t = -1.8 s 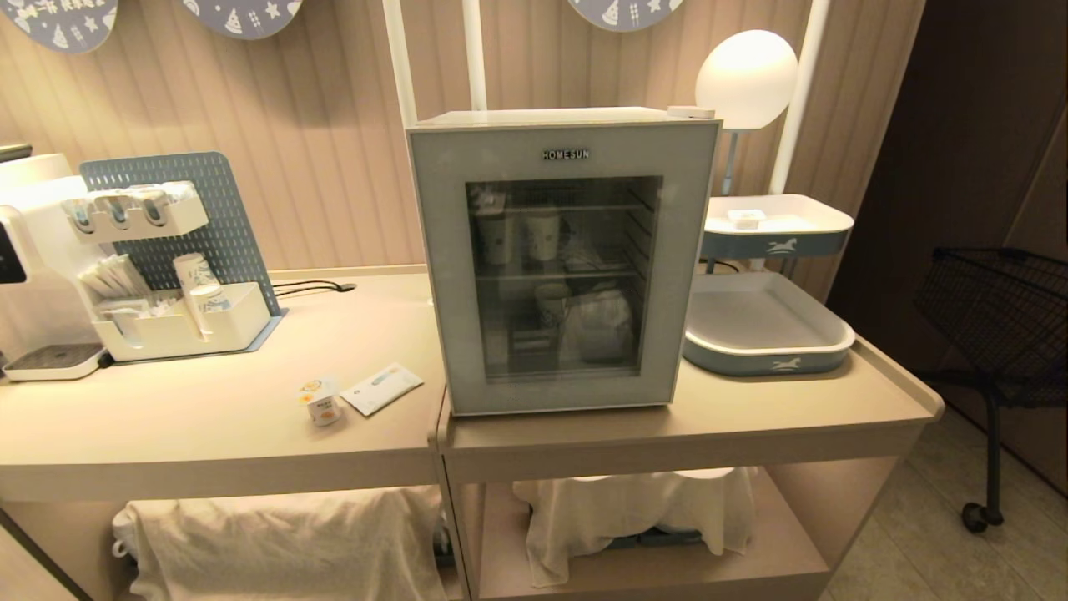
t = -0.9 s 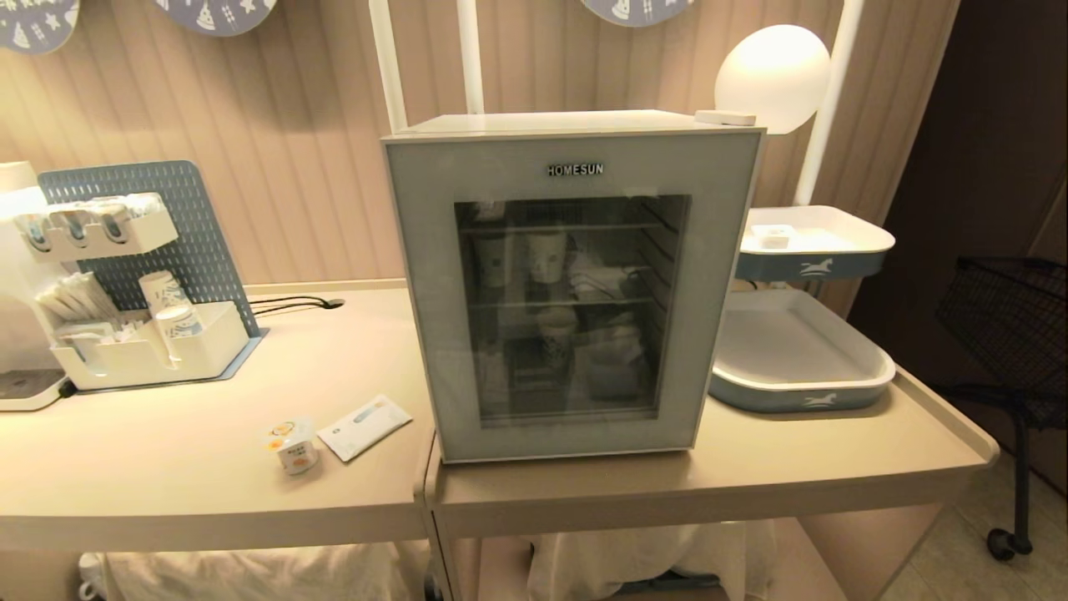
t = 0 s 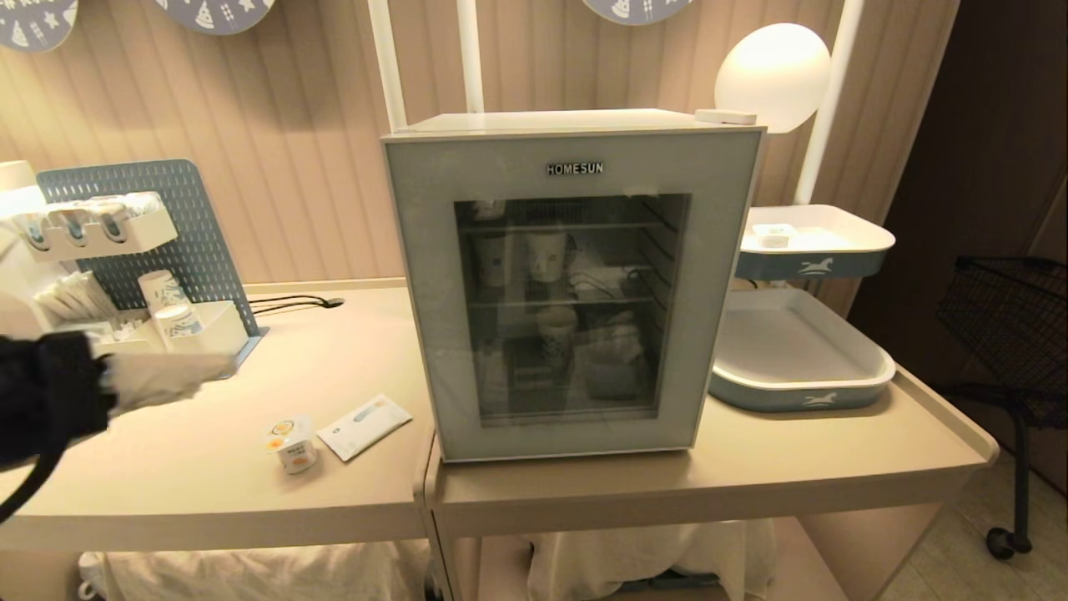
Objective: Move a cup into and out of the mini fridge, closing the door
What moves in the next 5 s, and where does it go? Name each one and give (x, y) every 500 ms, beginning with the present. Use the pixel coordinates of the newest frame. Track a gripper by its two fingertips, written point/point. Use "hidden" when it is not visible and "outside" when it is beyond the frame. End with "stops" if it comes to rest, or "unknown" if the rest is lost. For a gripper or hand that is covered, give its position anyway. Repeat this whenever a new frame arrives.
robot's left gripper: (202, 376)/(242, 358) (374, 346)/(399, 343) (407, 335)/(441, 343) (425, 344)/(460, 352) (423, 343)/(461, 351) (417, 361)/(454, 372) (388, 331)/(431, 336) (420, 344)/(463, 347) (441, 354)/(484, 360) (437, 346)/(483, 350) (411, 333)/(457, 335)

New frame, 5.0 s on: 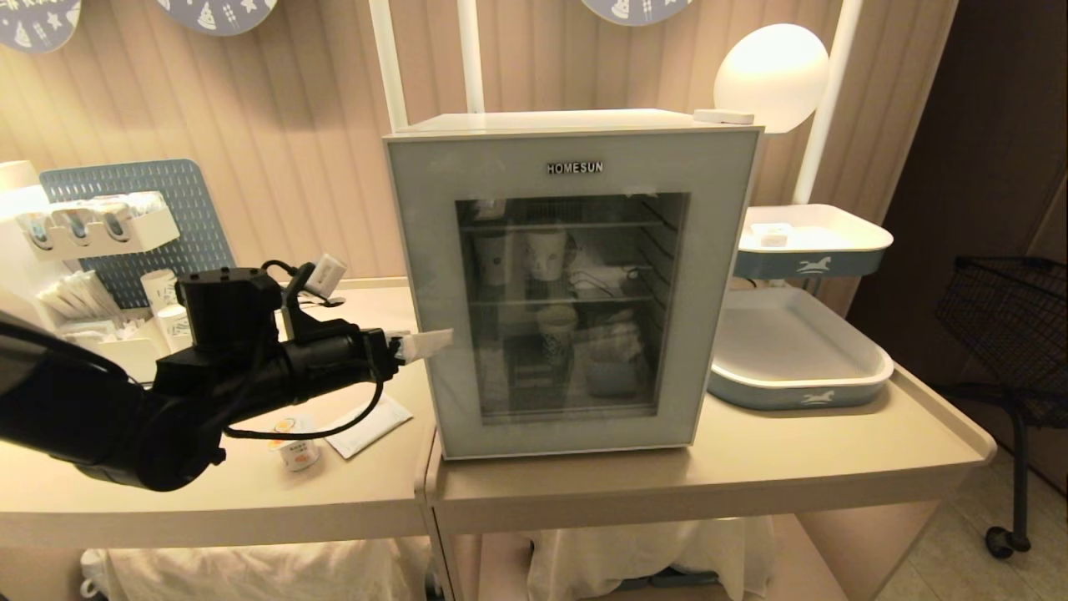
mini fridge glass door: (569, 299) (569, 299) (569, 299) (569, 299) (573, 301) (580, 310) (586, 327) (592, 342) (592, 342) (594, 334) (596, 326)
robot's left gripper: (411, 333)/(457, 335) (425, 345)/(471, 348) (441, 348)/(488, 351) (426, 345)/(470, 347) (445, 354)/(489, 356) (456, 380)/(487, 387) (420, 403)/(444, 433) (316, 524)/outside (309, 555)/(368, 591) (399, 434)/(469, 438) (458, 424)/(467, 425)

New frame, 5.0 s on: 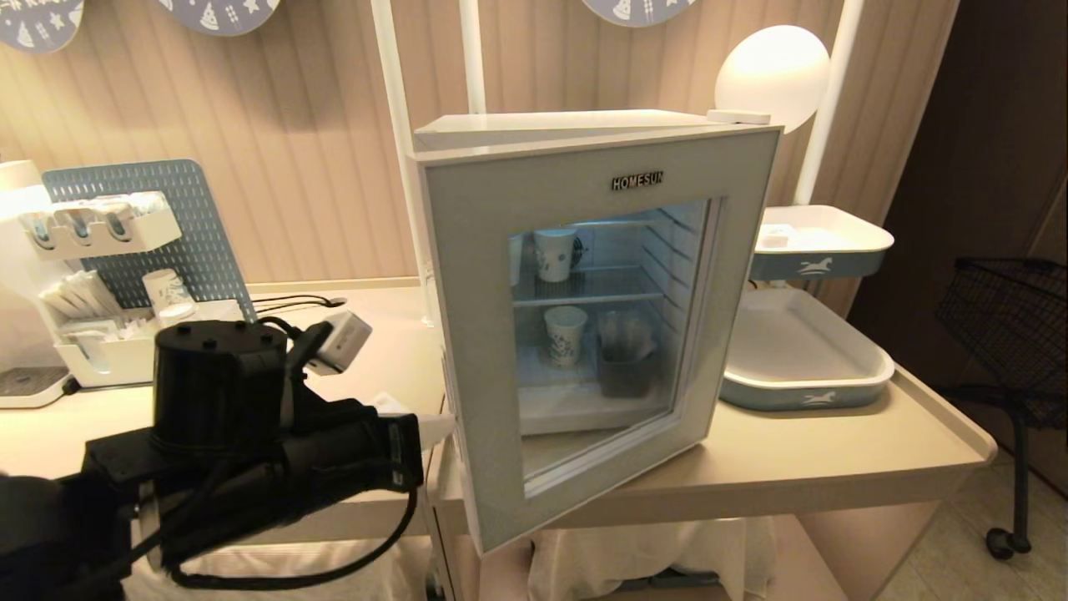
mini fridge glass door: (596, 326) (594, 330) (594, 331) (603, 340) (708, 350) (819, 360) (903, 367) (904, 367) (904, 367) (890, 356) (878, 345)
small sealed yogurt cup: hidden (294, 446) hidden hidden hidden hidden (294, 446) (294, 446) (294, 446) (302, 432) (316, 415)
robot's left gripper: (458, 424)/(467, 425) (439, 445)/(441, 446) (418, 411)/(421, 411) (488, 411)/(491, 411) (569, 571)/(573, 575) (466, 500)/(469, 503) outside outside outside outside outside

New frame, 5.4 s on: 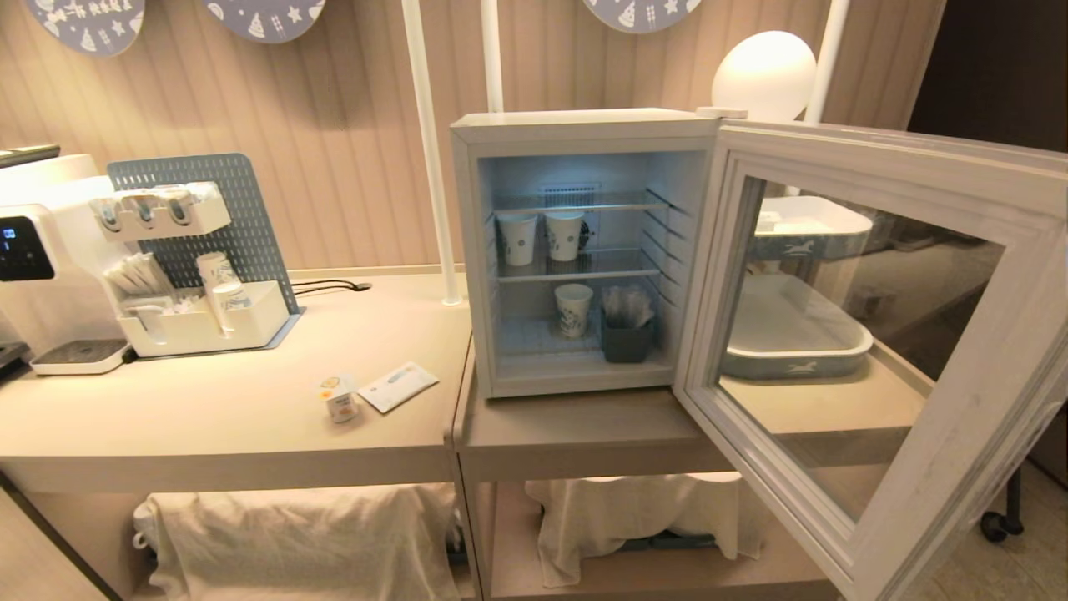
mini fridge glass door: (879, 337) (915, 328) (931, 325) (934, 324) (950, 319) (973, 311) (998, 303) (1020, 298) (1032, 323) (1035, 355) (1036, 356)
small sealed yogurt cup: (339, 399) (392, 397) (412, 396) (417, 396) (446, 396) (496, 395) (551, 393) (599, 392) (627, 404) (634, 422) (634, 424)

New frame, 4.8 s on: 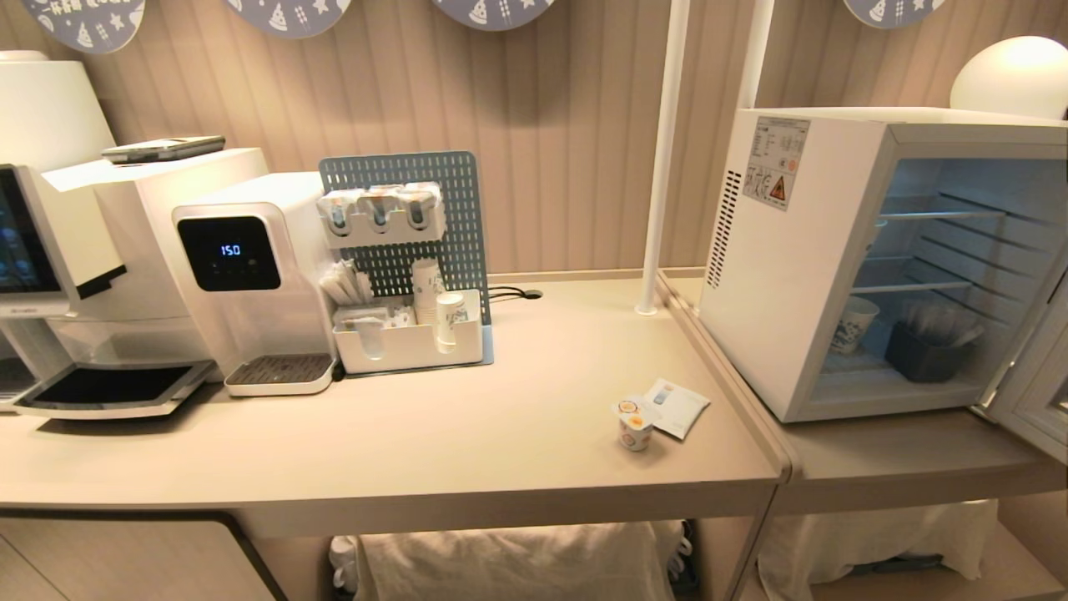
robot's right gripper: outside outside outside (934, 507)/(937, 505) (763, 505)/(798, 490) (688, 480)/(745, 461) (654, 442)/(716, 423) (636, 435)/(698, 415) (616, 427)/(676, 409) (614, 421)/(671, 404) (610, 418)/(667, 401)

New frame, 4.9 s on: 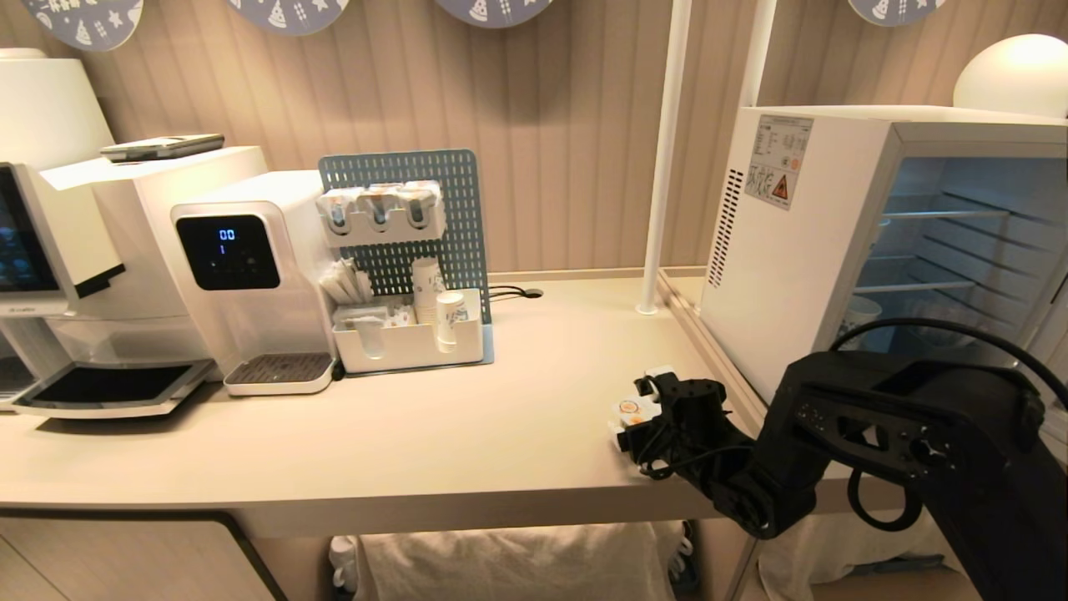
small sealed yogurt cup: (634, 424) (634, 424) (635, 423) (637, 420) (641, 419) (688, 401) (928, 359) hidden hidden hidden hidden
robot's right gripper: (611, 417)/(667, 401) (611, 418)/(667, 403) (612, 421)/(669, 407) (627, 420)/(652, 413) (634, 420)/(650, 416) (664, 409)/(683, 406) (855, 357)/(888, 358) outside outside outside outside

